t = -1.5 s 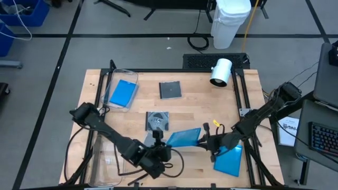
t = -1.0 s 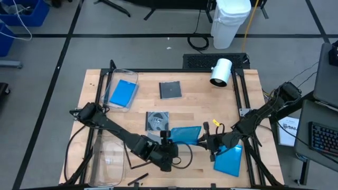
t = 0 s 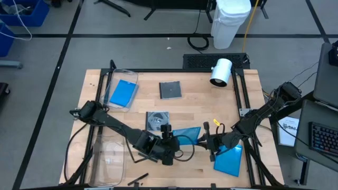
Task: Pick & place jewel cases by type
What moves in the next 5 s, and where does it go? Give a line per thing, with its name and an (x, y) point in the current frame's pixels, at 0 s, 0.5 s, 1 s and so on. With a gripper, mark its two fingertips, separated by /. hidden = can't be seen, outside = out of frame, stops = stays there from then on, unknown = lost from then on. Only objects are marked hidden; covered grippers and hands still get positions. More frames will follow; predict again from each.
blue plastic case: (185, 137) (170, 118) (155, 100) (140, 81) (126, 79) (119, 94) (118, 97) (120, 97) stops
blue plastic case: (228, 159) (228, 159) (228, 159) (228, 159) (228, 159) (228, 159) (228, 159) (228, 159) (228, 159) (227, 158) (220, 155)
robot's left gripper: (178, 138)/(179, 146) (178, 140)/(178, 141) (153, 117)/(154, 119) (135, 87)/(137, 88) (126, 80)/(127, 80) (111, 94)/(114, 95) (112, 93)/(119, 97) (130, 85)/(136, 89) (176, 111)/(177, 120) (172, 126)/(172, 135) (173, 126)/(173, 134)
robot's right gripper: (192, 143)/(192, 143) (192, 143)/(192, 142) (195, 145)/(195, 142) (198, 145)/(197, 142) (198, 145)/(197, 142) (198, 145)/(198, 143) (198, 145)/(198, 142) (198, 146)/(198, 143) (214, 162)/(214, 162) (229, 159)/(229, 159) (217, 149)/(217, 149)

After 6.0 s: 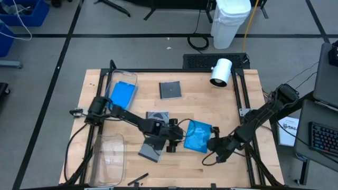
blue plastic case: (198, 136) (197, 135) (196, 134) (196, 133) (197, 133) (199, 133) (204, 133) (209, 134) (211, 135) (209, 134) (207, 134)
robot's left gripper: (182, 133)/(182, 141) (184, 130)/(184, 137) (184, 133)/(184, 140) (184, 133)/(184, 140) (182, 133)/(182, 140) (185, 133)/(185, 141) (186, 132)/(187, 139) (192, 133)/(193, 140) (194, 132)/(194, 140) (194, 128)/(196, 135) (192, 133)/(192, 140)
robot's right gripper: (207, 146)/(207, 146) (214, 140)/(214, 140) (208, 147)/(208, 141) (205, 141)/(205, 135) (203, 141)/(203, 135) (201, 142)/(200, 136) (206, 141)/(205, 135) (222, 137)/(223, 131) (226, 136)/(227, 131) (222, 137)/(223, 132) (217, 138)/(217, 133)

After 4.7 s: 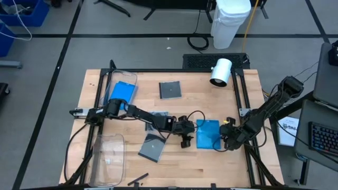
blue plastic case: (208, 134) (206, 135) (205, 133) (205, 131) (204, 129) (204, 129) (205, 129) (205, 129) (204, 130) (199, 126) (170, 105)
robot's left gripper: (193, 131)/(194, 138) (193, 132)/(193, 139) (197, 131)/(197, 139) (199, 129)/(199, 137) (200, 127)/(199, 135) (201, 128)/(199, 135) (204, 125)/(203, 132) (204, 124)/(202, 131) (202, 123)/(200, 129) (198, 128)/(197, 129) (163, 99)/(164, 100)
robot's right gripper: (220, 138)/(221, 132) (216, 138)/(216, 132) (216, 137)/(216, 132) (213, 137)/(214, 131) (212, 138)/(212, 132) stops

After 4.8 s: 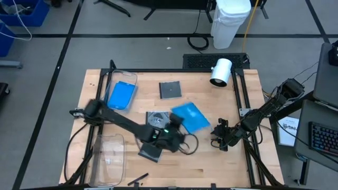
blue plastic case: (121, 96) (121, 96) (121, 96) (122, 98) (122, 100) stops
blue plastic case: (191, 118) (138, 85) (129, 83) (127, 89) (124, 96) (121, 101) stops
robot's left gripper: (184, 116)/(184, 117) (134, 93)/(136, 93) (125, 84)/(127, 85) (117, 93)/(118, 93) (114, 99)/(118, 100) (119, 97)/(123, 98) (140, 82)/(143, 84) (158, 98)/(159, 102) (162, 93)/(164, 96) (169, 86)/(170, 90) (165, 87)/(167, 91)
robot's right gripper: (212, 140)/(212, 134) (212, 140)/(212, 135) (211, 140)/(211, 135) (211, 140)/(211, 134) (211, 140)/(211, 134) (211, 140)/(211, 134) (210, 141)/(210, 135) (202, 139)/(202, 133) (188, 114)/(188, 108) (173, 97)/(173, 95) (179, 91)/(180, 89)

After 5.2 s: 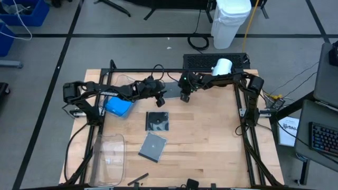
dark gray CD jewel case: (171, 90) (170, 90) (172, 91) (175, 99) (182, 113) (187, 119) (190, 120) (190, 119) (191, 120) (191, 123) (190, 121)
robot's left gripper: (165, 87)/(167, 91) (165, 88)/(167, 91) (165, 88)/(167, 91) (163, 90)/(165, 94) (165, 98)/(165, 102) (172, 111)/(171, 115) (178, 120)/(177, 124) (181, 116)/(180, 120) (182, 117)/(181, 121) (184, 123)/(182, 126) (184, 119)/(181, 122)
robot's right gripper: (181, 91)/(182, 90) (175, 91)/(175, 91) (182, 94)/(182, 94) (191, 110)/(191, 110) (198, 124)/(198, 124) (193, 124)/(193, 124) (204, 124)/(204, 124) stops

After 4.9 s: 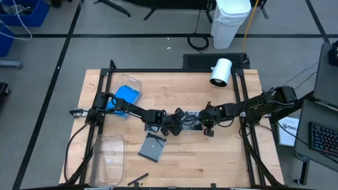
dark gray CD jewel case: (190, 121) (191, 119) (187, 119) (184, 116) (184, 119) (186, 124) (189, 127) (191, 125) (194, 122) (196, 119) (198, 117)
robot's left gripper: (184, 119)/(181, 122) (190, 116)/(188, 119) (192, 108)/(191, 112) (174, 97)/(172, 101) (174, 107)/(172, 110) (179, 122)/(176, 125) (185, 125)/(182, 128) (191, 124)/(188, 127) (193, 119)/(190, 122) (195, 109)/(193, 112) (185, 116)/(183, 119)
robot's right gripper: (202, 123)/(202, 123) (202, 123)/(202, 123) (198, 123)/(198, 123) (197, 123)/(197, 123) (197, 123)/(197, 123) (198, 123)/(198, 123) (197, 121)/(197, 120) (197, 120)/(197, 120) (197, 120)/(197, 119) (197, 115)/(198, 114) (207, 116)/(208, 116)

